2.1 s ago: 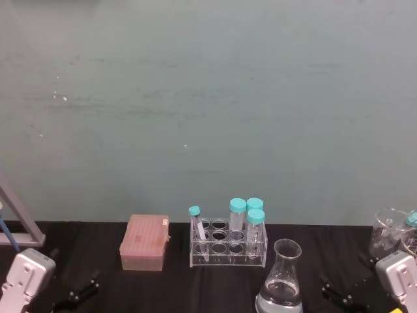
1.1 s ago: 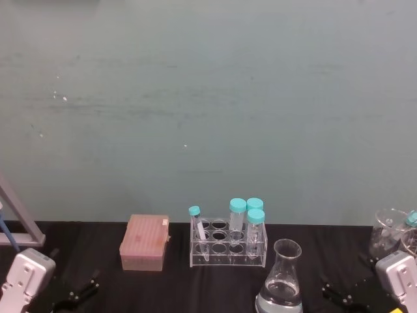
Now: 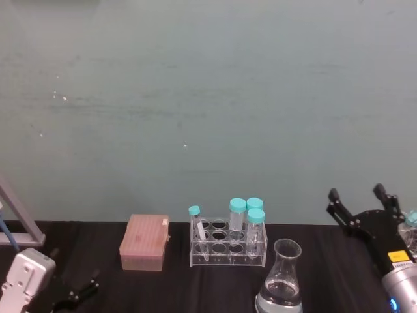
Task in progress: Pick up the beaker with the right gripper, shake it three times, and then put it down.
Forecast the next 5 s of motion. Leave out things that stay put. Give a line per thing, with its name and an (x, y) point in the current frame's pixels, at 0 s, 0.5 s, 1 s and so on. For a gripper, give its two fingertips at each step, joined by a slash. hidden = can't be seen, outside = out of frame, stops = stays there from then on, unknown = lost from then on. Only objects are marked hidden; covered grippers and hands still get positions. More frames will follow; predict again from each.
glass conical flask with liquid: (281, 282) (281, 282) (281, 282) (281, 282) (281, 282) (281, 282) (281, 282) (282, 282) (285, 279) (291, 271) (290, 273)
robot's right gripper: (334, 194)/(377, 188) (290, 234)/(325, 221) (279, 266)/(314, 250) (273, 269)/(308, 254) (265, 270)/(300, 257) (264, 269)/(299, 255) (266, 267)/(295, 256) (272, 265)/(289, 258) (276, 258)/(292, 252) (282, 237)/(299, 231) (283, 240)/(300, 234)

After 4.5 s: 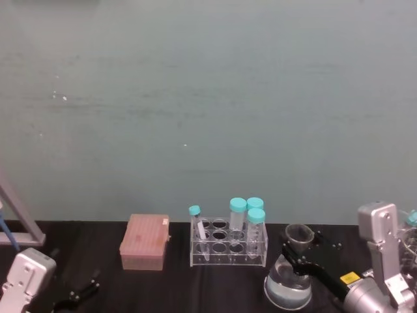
glass conical flask with liquid: (291, 271) (290, 273) (283, 273) (276, 273) (279, 268) (303, 259) (327, 245) (337, 240) (317, 254) (300, 268) (297, 271)
robot's right gripper: (282, 238)/(299, 231) (283, 240)/(300, 234) (291, 233)/(306, 236) (297, 233)/(308, 241) (295, 231)/(305, 240) (293, 224)/(310, 216) (302, 225)/(316, 210) (305, 230)/(316, 213) (295, 229)/(311, 215) (286, 237)/(303, 228) (283, 244)/(299, 236)

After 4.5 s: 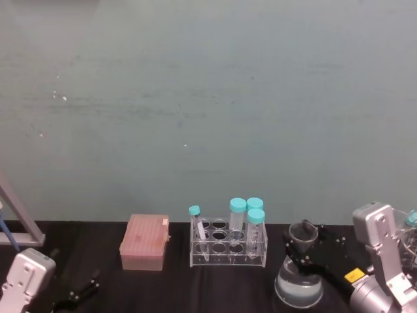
glass conical flask with liquid: (300, 268) (297, 271) (295, 274) (291, 276) (278, 274) (268, 273) (285, 269) (320, 266) (336, 243) (330, 246) (306, 260)
robot's right gripper: (286, 235)/(303, 226) (283, 244)/(300, 236) (282, 244)/(298, 236) (282, 242)/(299, 236) (288, 231)/(301, 235) (295, 227)/(302, 237) (294, 225)/(307, 227) (296, 241)/(312, 227) (300, 240)/(311, 222) (296, 243)/(307, 225) (284, 236)/(299, 220)

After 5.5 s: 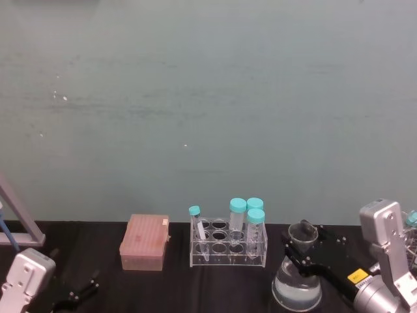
glass conical flask with liquid: (298, 271) (296, 275) (296, 274) (289, 274) (274, 275) (278, 273) (300, 269) (322, 254) (335, 241) (321, 258) (298, 273)
robot's right gripper: (285, 236)/(302, 226) (283, 241)/(300, 232) (284, 240)/(300, 232) (283, 236)/(300, 230) (292, 228)/(303, 236) (296, 229)/(303, 240) (286, 234)/(302, 231) (295, 235)/(310, 218) (301, 232)/(314, 214) (296, 234)/(312, 218) (285, 237)/(302, 227)

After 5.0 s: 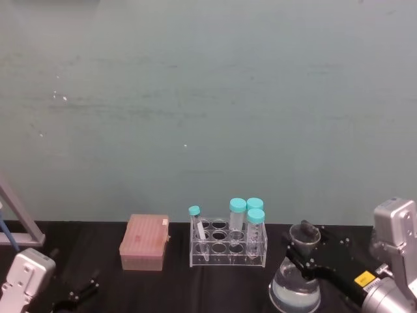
glass conical flask with liquid: (298, 273) (296, 276) (294, 276) (292, 275) (293, 275) (294, 268) (283, 281) (281, 282) (279, 282) (277, 282) (275, 281)
robot's right gripper: (285, 237)/(302, 227) (283, 243)/(300, 233) (283, 243)/(300, 233) (279, 241)/(296, 232) (283, 240)/(300, 233) (283, 233)/(300, 224) (273, 250)/(289, 243) (272, 252)/(287, 245) (269, 251)/(285, 244) (266, 252)/(281, 245) (265, 252)/(281, 245)

